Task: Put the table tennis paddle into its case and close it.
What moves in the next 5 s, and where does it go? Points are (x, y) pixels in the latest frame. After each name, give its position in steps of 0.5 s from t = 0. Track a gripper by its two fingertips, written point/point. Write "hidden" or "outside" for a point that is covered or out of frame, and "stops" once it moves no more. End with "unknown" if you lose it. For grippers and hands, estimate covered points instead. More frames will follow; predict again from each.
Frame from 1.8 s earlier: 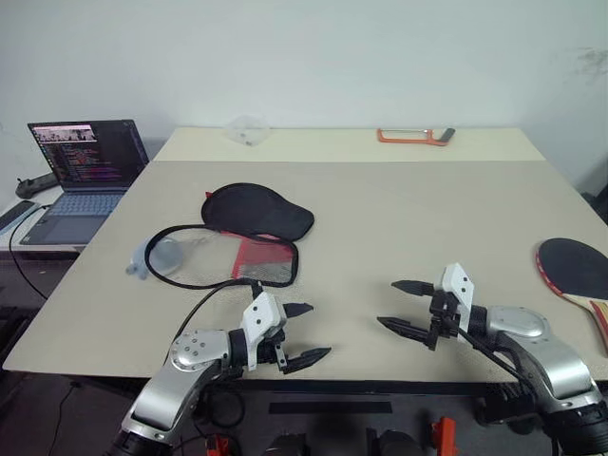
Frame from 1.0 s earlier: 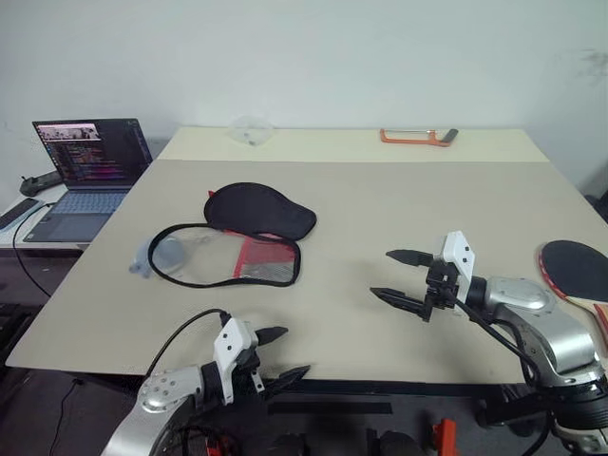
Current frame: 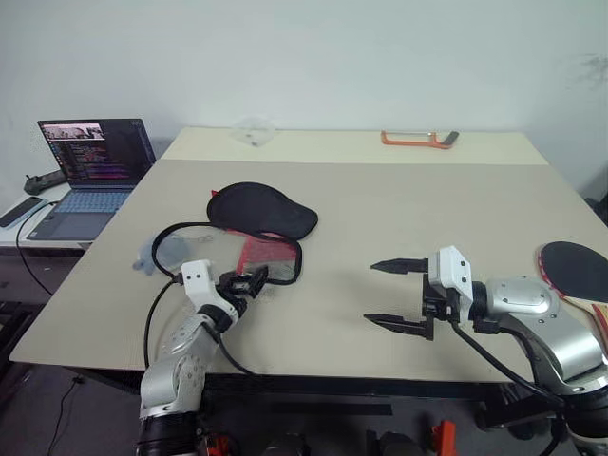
black and red paddle case: (242, 234) (227, 218) (298, 212) (334, 225) (326, 227) (319, 228) (319, 229) (310, 230) (304, 230) (303, 227) (303, 224)
table tennis paddle: (582, 283) (584, 283) (584, 283) (580, 281) (582, 282) (579, 280) (581, 281) (573, 274) (565, 269) (562, 267) (560, 266)
blue and white plush keychain: (164, 254) (159, 253) (231, 233) (307, 210) (310, 211) (302, 213) (301, 211) (291, 212) (283, 213) stops
left gripper: (249, 276)/(267, 268) (236, 238)/(236, 231) (298, 215)/(300, 208) (318, 225)/(320, 219) (306, 237)/(307, 233) (261, 245)/(277, 252) (214, 228)/(237, 243) (245, 207)/(264, 233) (259, 206)/(275, 234) (263, 210)/(278, 238) (266, 213)/(281, 242)
right gripper: (370, 267)/(363, 315) (374, 263)/(364, 310) (386, 264)/(374, 309) (403, 265)/(390, 310) (401, 266)/(389, 311) (398, 261)/(385, 305) (397, 230)/(373, 257) (383, 235)/(358, 241) (356, 258)/(348, 256) (353, 258)/(351, 254) (358, 252)/(356, 247)

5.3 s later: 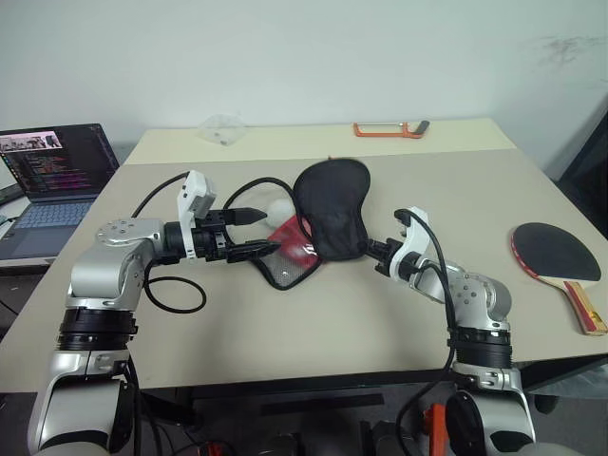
black and red paddle case: (303, 222) (314, 234) (344, 230) (343, 232) (344, 232) (350, 232) (350, 232) (347, 232) (345, 233) (352, 233) (356, 234)
table tennis paddle: (559, 265) (559, 265) (559, 265) (559, 265) (563, 267) (569, 271) (569, 271) (558, 265) (547, 259) (492, 248) (463, 245)
blue and white plush keychain: (280, 214) (289, 218) (290, 217) (288, 218) (291, 217) (297, 217) (296, 218) (294, 218) (292, 218) (300, 217) (304, 217)
left gripper: (268, 215)/(282, 244) (270, 216)/(283, 247) (278, 217)/(290, 249) (278, 215)/(291, 247) (301, 224)/(313, 259) (362, 241)/(369, 286) (388, 249)/(392, 297) (382, 248)/(387, 295) (377, 248)/(382, 293) (364, 251)/(370, 295) (360, 254)/(366, 297)
right gripper: (361, 248)/(359, 243) (385, 258)/(384, 254) (408, 254)/(407, 250) (407, 254)/(406, 249) (470, 229)/(444, 245) (546, 242)/(530, 252) (590, 297)/(568, 294) (575, 292)/(558, 292) (560, 286)/(547, 290) (509, 276)/(497, 279) (484, 272)/(471, 275)

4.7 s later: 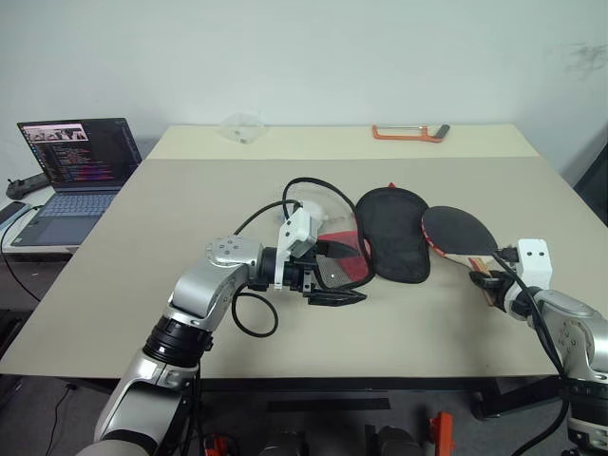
black and red paddle case: (357, 234) (356, 234) (352, 233) (350, 233) (350, 233) (350, 233) (350, 233) (350, 233) (351, 233) (367, 229) (388, 226)
table tennis paddle: (462, 244) (464, 246) (461, 245) (459, 243) (441, 197) (390, 210) (389, 217) (386, 223) (390, 223) stops
left gripper: (361, 253)/(367, 296) (359, 254)/(366, 298) (359, 254)/(366, 298) (355, 257)/(362, 301) (346, 261)/(353, 305) (339, 256)/(349, 299) (337, 256)/(348, 298) (317, 246)/(330, 287) (301, 242)/(307, 259) (327, 220)/(329, 223) (366, 198)/(368, 201)
right gripper: (482, 272)/(469, 275) (485, 272)/(472, 276) (487, 257)/(466, 274) (482, 259)/(464, 271) (459, 228)/(445, 231) (401, 238)/(389, 241) (398, 242)/(386, 245) (393, 201)/(375, 223) (406, 222)/(382, 245) (441, 231)/(411, 255) (476, 226)/(442, 244)

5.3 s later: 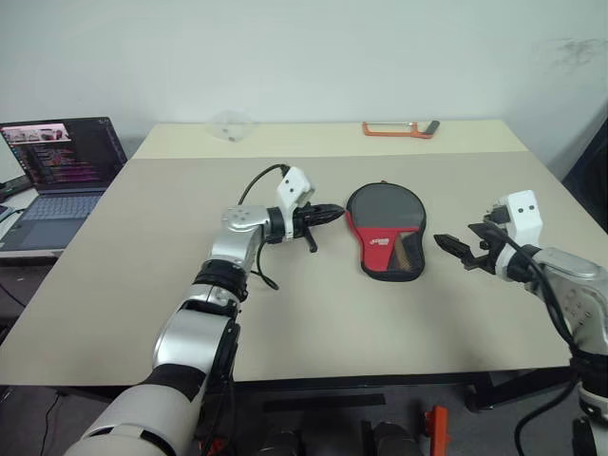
black and red paddle case: (387, 230) (390, 230) (383, 229) (371, 231) (351, 256) (338, 290) (342, 299) (347, 307) stops
table tennis paddle: (389, 224) (393, 224) (386, 223) (373, 225) (352, 249) (339, 280) (343, 287) (347, 294) stops
blue and white plush keychain: (295, 216) (298, 215) (292, 216) (284, 217) (281, 221) (280, 226) (276, 229) (271, 233) stops
left gripper: (343, 208)/(345, 211) (317, 230)/(318, 234) (314, 228)/(316, 231) (304, 246)/(305, 249) (291, 289)/(292, 292) (295, 308)/(296, 312) (294, 313)/(295, 316) (294, 317)/(295, 321) (283, 259)/(285, 263) (260, 217)/(287, 236) (258, 220)/(285, 226)
right gripper: (467, 225)/(433, 236) (439, 233)/(409, 237) (413, 239)/(397, 238) (383, 248)/(379, 243) (358, 276)/(355, 271) (357, 305)/(350, 303) (385, 301)/(369, 305) (413, 297)/(388, 307) (335, 265)/(313, 288) (341, 274)/(319, 298) (341, 272)/(318, 297)

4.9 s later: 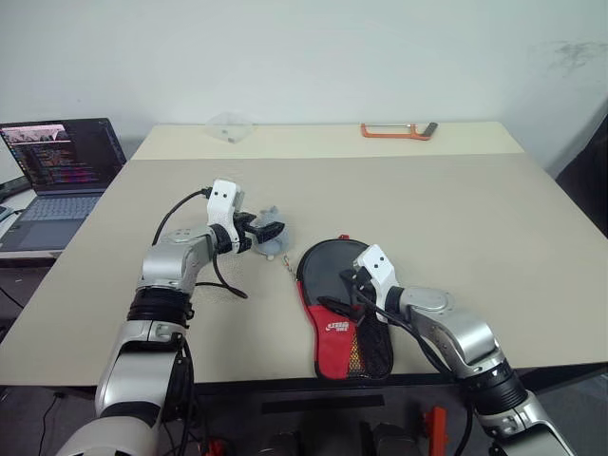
black and red paddle case: (347, 307) (347, 307) (347, 307) (348, 308) (348, 309) (354, 309) (359, 312) (361, 312) (367, 315) stops
table tennis paddle: (347, 294) (347, 294) (347, 294) (348, 297) (348, 297) (354, 298) (359, 300) (363, 301) (369, 304) stops
blue and white plush keychain: (271, 233) (272, 233) (275, 234) (285, 232) (306, 216) (358, 211) (393, 211) (400, 207) (424, 211) (429, 219) (421, 225)
left gripper: (257, 217)/(285, 225) (264, 234)/(284, 230) (272, 238)/(281, 233) (282, 232)/(291, 230) (308, 210)/(315, 214) (365, 206)/(369, 214) (395, 207)/(400, 215) (401, 202)/(407, 210) (426, 208)/(429, 216) (430, 211)/(435, 225) (404, 206)/(413, 234)
right gripper: (339, 274)/(316, 299) (350, 265)/(325, 287) (342, 265)/(317, 288) (344, 272)/(320, 295) (343, 275)/(318, 297) (346, 284)/(324, 305) (349, 286)/(326, 308) (351, 288)/(328, 310) (351, 289)/(328, 311) (347, 289)/(324, 312) (349, 284)/(324, 308)

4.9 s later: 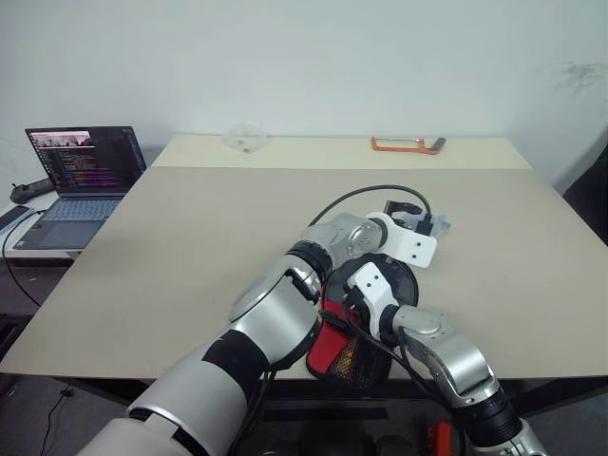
black and red paddle case: (364, 318) (361, 317) (359, 315) (356, 314) (343, 317) (329, 323) (325, 322) (328, 322) (329, 321) (326, 316) (324, 313)
table tennis paddle: (367, 307) (364, 304) (361, 302) (358, 301) (345, 304) (329, 310) (325, 309) (328, 309) (329, 308) (326, 304) (323, 301)
blue and white plush keychain: (422, 225) (419, 223) (414, 221) (410, 220) (397, 220) (362, 231) (355, 230) (361, 227) (361, 228) (358, 227) (355, 225)
left gripper: (422, 210)/(428, 237) (332, 189)/(349, 218) (304, 215)/(317, 246) (303, 229)/(314, 260) (299, 248)/(308, 281) (297, 257)/(306, 291) (298, 259)/(308, 295) (300, 259)/(310, 295) (299, 266)/(307, 302) (298, 272)/(306, 309) (300, 273)/(308, 310)
right gripper: (343, 289)/(318, 312) (371, 265)/(347, 293) (407, 253)/(381, 265) (395, 255)/(374, 264) (371, 255)/(364, 260) (345, 255)/(342, 259) (339, 251)/(336, 257) (341, 247)/(333, 260) (342, 250)/(337, 256) (338, 248)/(335, 253) (334, 244)/(332, 249)

